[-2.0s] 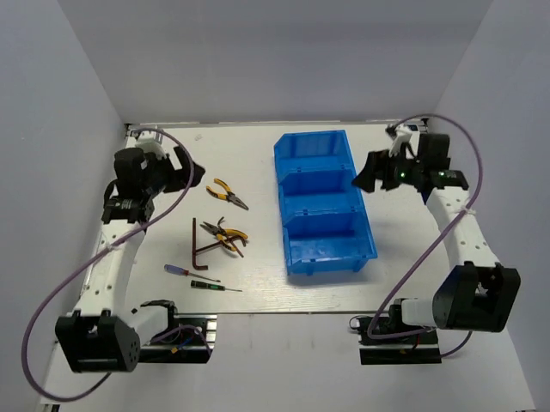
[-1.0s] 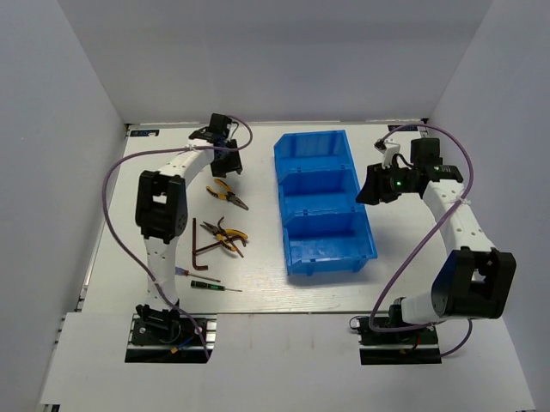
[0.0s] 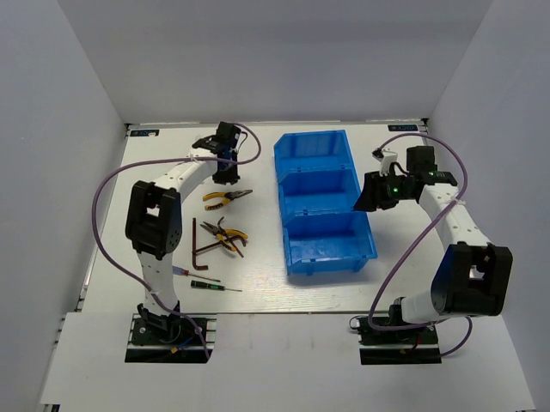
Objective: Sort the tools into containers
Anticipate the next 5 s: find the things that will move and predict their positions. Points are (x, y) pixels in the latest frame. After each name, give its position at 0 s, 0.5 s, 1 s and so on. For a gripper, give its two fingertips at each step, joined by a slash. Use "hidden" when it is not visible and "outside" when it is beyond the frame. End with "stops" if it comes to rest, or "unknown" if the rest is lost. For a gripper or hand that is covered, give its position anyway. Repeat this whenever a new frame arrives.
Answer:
robot's left gripper: (226, 183)/(231, 182) (222, 201)/(233, 204) (222, 202)/(229, 204) (222, 187)/(233, 191) (221, 183)/(228, 183) (217, 198)/(228, 196) (223, 190)/(234, 187) (221, 198)/(230, 192) (222, 196)/(230, 189) (218, 204)/(226, 197) (221, 198)/(221, 198)
robot's right gripper: (355, 207)/(365, 205) (354, 208)/(365, 206) (355, 211)/(366, 209) (355, 212)/(366, 210) (355, 213)/(366, 211) (354, 218)/(365, 216) (354, 223)/(365, 222) (354, 225)/(365, 223) (354, 230)/(364, 228) stops

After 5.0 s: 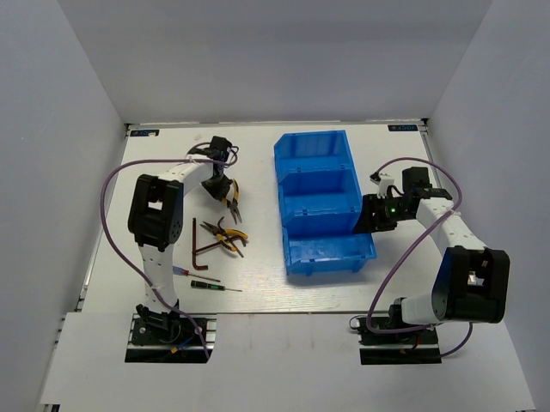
blue three-compartment toolbox: (323, 203) (323, 203) (323, 203) (306, 205) (273, 210) (257, 212) (260, 209) (266, 203) (310, 192) (324, 194) (335, 187)
yellow-handled pliers: (232, 200) (264, 158) (305, 134) (315, 151) hidden hidden hidden (215, 189) (280, 156) (305, 153) (330, 148)
yellow-handled pliers: (225, 235) (225, 235) (225, 235) (220, 238) (210, 243) (205, 245) stops
robot's left gripper: (221, 198)/(221, 198) (260, 123)/(260, 123) (299, 131)/(299, 131) (288, 129)/(288, 129) (218, 203)/(230, 200) (213, 215)/(230, 211) (201, 213)/(223, 208) (194, 214)/(218, 208) (200, 213)/(223, 207) (208, 218)/(229, 212) (208, 224)/(230, 217)
robot's right gripper: (354, 231)/(365, 230) (354, 231)/(365, 230) (352, 232)/(363, 230) (356, 224)/(356, 224) (312, 192)/(317, 183) (314, 203)/(326, 188) (306, 188)/(313, 172) (315, 191)/(317, 189) (362, 210)/(364, 209) (369, 227)/(372, 226) (373, 227)/(376, 227)

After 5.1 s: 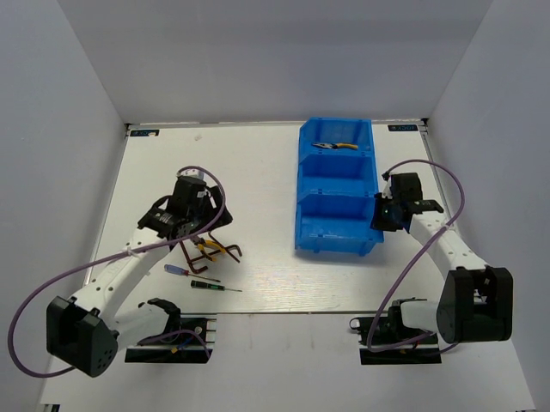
yellow-handled pliers: (334, 147) (327, 150) (321, 154) stops
yellow-handled pliers: (205, 245) (205, 245) (205, 245) (205, 245) (205, 245) (232, 195) (304, 136) (319, 120) (327, 136) (325, 148) (325, 148)
robot's left gripper: (209, 224)/(230, 217) (213, 225)/(235, 218) (205, 226)/(227, 218) (199, 253)/(213, 244) (204, 261)/(211, 256) (224, 217)/(226, 216) (299, 139)/(301, 140) (314, 133)/(315, 133) (312, 131)/(318, 133) (295, 138)/(295, 138) (204, 221)/(220, 215)
robot's right gripper: (373, 227)/(376, 227) (373, 229)/(376, 228) (365, 237)/(390, 234) (389, 228)/(389, 228) (385, 224)/(385, 224) (373, 223)/(382, 221) (368, 216)/(368, 216) (372, 218)/(372, 218) (368, 219)/(370, 218) (352, 208)/(352, 208) (260, 230)/(267, 214)

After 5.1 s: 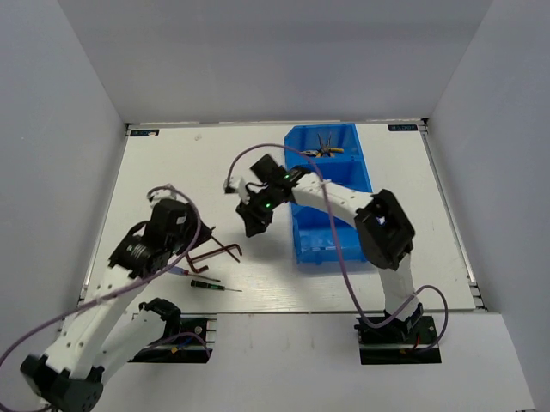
medium hex key: (217, 252) (215, 253) (211, 254) (210, 255) (210, 255) (210, 253) (214, 249) (228, 234) (256, 201) (304, 183) (321, 192)
robot's left gripper: (195, 238)/(210, 230) (190, 243)/(203, 235) (189, 243)/(201, 235) (187, 245)/(199, 237) (185, 247)/(197, 239) (185, 247)/(197, 239) (186, 247)/(198, 239) (193, 244)/(204, 237) (205, 247)/(214, 241) (215, 252)/(226, 246) (214, 255)/(225, 249)
robot's right gripper: (248, 234)/(249, 227) (238, 244)/(239, 236) (232, 249)/(233, 240) (223, 244)/(225, 237) (223, 250)/(224, 242) (225, 252)/(227, 244) (228, 243)/(228, 242) (256, 240)/(256, 239) (274, 202)/(274, 202) (333, 178)/(333, 177) (336, 193)/(343, 177)

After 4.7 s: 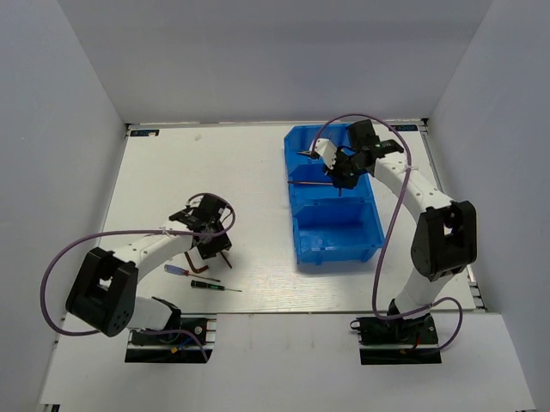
large hex key: (188, 253) (188, 253) (188, 253) (188, 253) (188, 253) (188, 253) (188, 253) (190, 249) (223, 208) (285, 172) (314, 182)
medium hex key: (316, 184) (323, 196) stops
thin hex key: (218, 248) (218, 248) (222, 241) (271, 186) hidden (331, 192) stops
robot's left gripper: (215, 254)/(227, 248) (215, 253)/(223, 249) (222, 242)/(222, 242) (268, 189)/(268, 189) (318, 166)/(319, 167) (266, 166)/(273, 167) (174, 247)/(185, 238) (183, 250)/(185, 248) (213, 212)/(214, 211) (293, 162)/(293, 162) (324, 165)/(329, 168)
robot's right gripper: (336, 184)/(336, 184) (337, 191)/(345, 175) (342, 188)/(353, 174) (344, 203)/(354, 191) (351, 207)/(361, 194) (343, 207)/(353, 195) (329, 198)/(331, 197) (333, 197)/(335, 195) (333, 200)/(337, 195) (349, 195)/(349, 195) (352, 201)/(362, 192)

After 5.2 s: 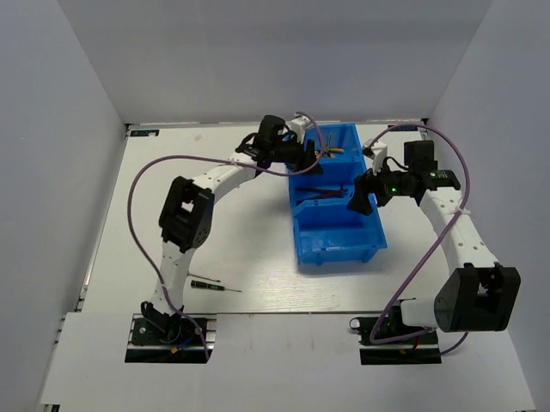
blue-handled screwdriver: (189, 273) (189, 273) (189, 273) (194, 265) (232, 218) (310, 206) (329, 223) (338, 240) (338, 240) hidden (338, 240)
robot's left gripper: (314, 165)/(322, 170) (205, 198)/(216, 190) (178, 280)/(186, 263) (179, 273)/(183, 266) (230, 191)/(233, 189) (321, 200)/(322, 202) (332, 204)/(339, 215) (233, 198)/(259, 193) (161, 250)/(182, 227) (141, 254)/(156, 228) (140, 254)/(156, 228)
robot's right gripper: (347, 205)/(363, 191) (311, 205)/(311, 205) (289, 220)/(292, 216) (298, 226)/(302, 222) (327, 197)/(327, 197) (383, 183)/(383, 183) (371, 184)/(383, 180) (305, 228)/(305, 228) (233, 283)/(236, 267) (208, 295)/(212, 277) (211, 273)/(211, 273)

